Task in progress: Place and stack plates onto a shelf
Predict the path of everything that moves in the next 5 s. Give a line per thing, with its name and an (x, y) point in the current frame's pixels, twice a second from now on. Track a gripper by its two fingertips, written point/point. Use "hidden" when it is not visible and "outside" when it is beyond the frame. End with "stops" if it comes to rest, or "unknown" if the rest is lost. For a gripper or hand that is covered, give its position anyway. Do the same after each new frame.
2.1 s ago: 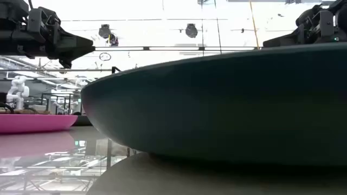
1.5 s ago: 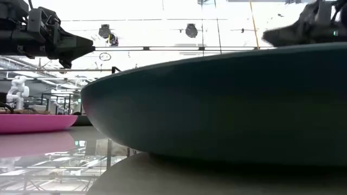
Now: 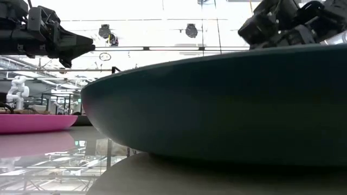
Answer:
robot's left gripper: (96, 47)/(93, 42) (96, 47)/(93, 42) (96, 47)/(93, 42) (96, 48)/(93, 43) (96, 47)/(93, 42) (96, 47)/(93, 42) (96, 47)/(93, 42) (96, 47)/(93, 42) (96, 47)/(93, 42) (95, 42)/(93, 37) (95, 35)/(92, 29)
robot's right gripper: (232, 81)/(225, 83) (235, 116)/(226, 114) (228, 128)/(226, 127) (213, 14)/(213, 14) (196, 34)/(196, 34) (198, 70)/(198, 70) (198, 70)/(198, 70) (210, 22)/(210, 25) (232, 25)/(228, 30) (233, 25)/(230, 30) (234, 21)/(230, 26)

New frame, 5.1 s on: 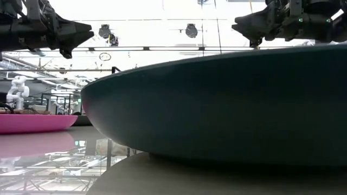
bright pink plate: (26, 123) (26, 123) (26, 123) (26, 123) (34, 119) (73, 96) (125, 69) (156, 64) (187, 59) hidden hidden
robot's left gripper: (95, 34)/(92, 28) (96, 38)/(96, 33) (84, 84)/(85, 84) (71, 111)/(68, 111) (71, 123)/(68, 124) (81, 114)/(81, 114) (144, 29)/(144, 29) (168, 25)/(168, 25) (177, 59)/(177, 59) (178, 60)/(179, 60) (177, 47)/(182, 44)
robot's right gripper: (234, 20)/(231, 26) (237, 13)/(232, 19) (237, 13)/(232, 19) (237, 14)/(232, 20) (237, 15)/(232, 21) (237, 15)/(232, 21) (237, 15)/(232, 21) (237, 13)/(232, 19) (237, 13)/(232, 19) (237, 14)/(232, 19) (237, 18)/(232, 24)

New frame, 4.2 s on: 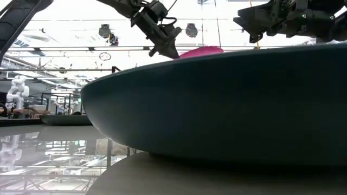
salmon plate: hidden hidden hidden hidden hidden hidden hidden hidden (239, 40) (196, 54) hidden
robot's left gripper: (178, 60)/(179, 59) (178, 60)/(181, 58) (177, 18)/(180, 14) outside (152, 16)/(154, 13) (133, 21)/(135, 17) stops
robot's right gripper: (237, 14)/(232, 19) (237, 14)/(232, 19) (235, 33)/(231, 38) (251, 70)/(250, 71) (266, 98)/(267, 98) (264, 118)/(266, 116) (268, 123)/(268, 122) (262, 90)/(262, 90) (231, 33)/(231, 33) (194, 49)/(194, 49) (199, 69)/(199, 69)

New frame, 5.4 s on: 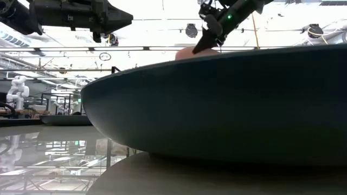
grey plate: (70, 120) (70, 120) (70, 120) (70, 120) (70, 120) (70, 120) (70, 120) (70, 120) (70, 120) (70, 120) (84, 106)
robot's left gripper: (132, 21)/(133, 17) (132, 21)/(133, 17) (132, 22)/(134, 18) (126, 53)/(127, 51) (95, 88)/(99, 88) (77, 115)/(80, 117) (75, 119)/(78, 121) (81, 120)/(81, 120) (81, 105)/(82, 106) (78, 113)/(82, 117) (70, 122)/(70, 122)
robot's right gripper: (195, 52)/(195, 52) (192, 61)/(192, 61) (194, 65)/(195, 64) (203, 39)/(204, 40) (228, 22)/(227, 25) (233, 25)/(232, 28) stops

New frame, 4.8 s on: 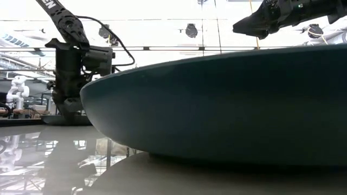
grey plate: (70, 120) (105, 86) (139, 51) (172, 27) (197, 48) (201, 55) hidden hidden hidden hidden hidden
robot's left gripper: (66, 121)/(69, 125) (78, 97)/(79, 98) (128, 48)/(128, 48) (177, 23)/(177, 23) (194, 56)/(195, 56) (199, 57)/(199, 58) (195, 56)/(196, 59) (188, 13)/(192, 13) (171, 19)/(176, 13) (163, 22)/(167, 17) (129, 11)/(133, 4)
robot's right gripper: (233, 27)/(232, 31) (233, 27)/(232, 31) (235, 24)/(234, 28) (243, 11)/(242, 16) (248, 7)/(247, 12) (248, 7)/(247, 12) (248, 7)/(247, 12) (248, 10)/(247, 15) (248, 13)/(246, 18) (238, 28)/(236, 32) (254, 54)/(250, 58)

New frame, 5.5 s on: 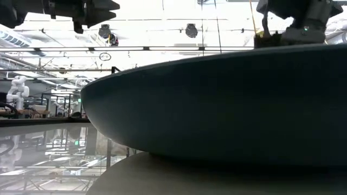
beige plate: hidden hidden hidden hidden hidden hidden (194, 15) (155, 39) (148, 64) (148, 70) (147, 71)
robot's left gripper: (117, 14)/(120, 6) (117, 14)/(120, 6) (117, 13)/(120, 3) (118, 10)/outside (118, 4)/outside (117, 1)/outside (117, 0)/outside outside outside outside (120, 4)/outside
robot's right gripper: (278, 97)/(277, 100) (281, 104)/(284, 106) (284, 112)/(288, 114) (284, 114)/(288, 116) (291, 125)/(292, 125) (253, 43)/(253, 43) outside (151, 7)/(151, 7) (149, 60)/(149, 60) (149, 62)/(150, 62) outside

